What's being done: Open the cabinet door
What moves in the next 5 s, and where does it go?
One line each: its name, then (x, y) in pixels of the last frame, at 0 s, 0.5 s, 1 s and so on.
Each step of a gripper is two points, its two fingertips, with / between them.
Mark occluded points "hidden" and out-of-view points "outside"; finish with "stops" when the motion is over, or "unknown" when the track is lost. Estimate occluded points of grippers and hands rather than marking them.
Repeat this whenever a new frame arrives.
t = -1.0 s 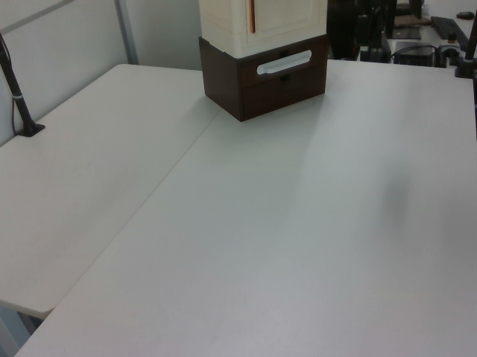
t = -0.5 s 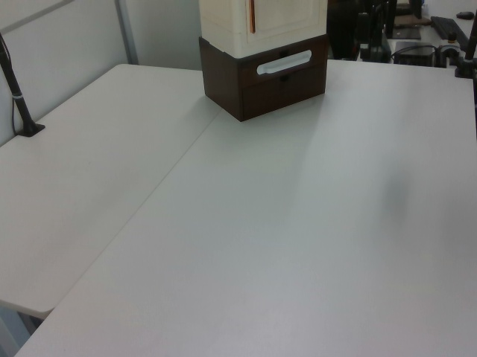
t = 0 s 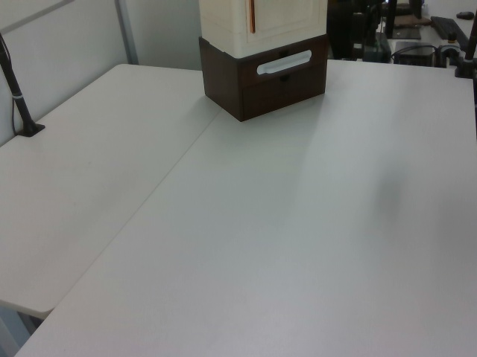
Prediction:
cream cabinet door with copper handle: (283, 14) (283, 14) (283, 14) (283, 14) (283, 14) (282, 14) (282, 14) (287, 16) (302, 20) (318, 22) (322, 22)
gripper: (371, 44)/(360, 57) (326, 32)/(310, 42) (286, 17)/(264, 21) (270, 8)/(247, 9) (267, 9)/(243, 10) (257, 7)/(241, 8) (251, 6)/(246, 6) (262, 10)/(256, 11) (299, 17)/(294, 18) (336, 26)/(320, 31) (380, 27)/(366, 37)

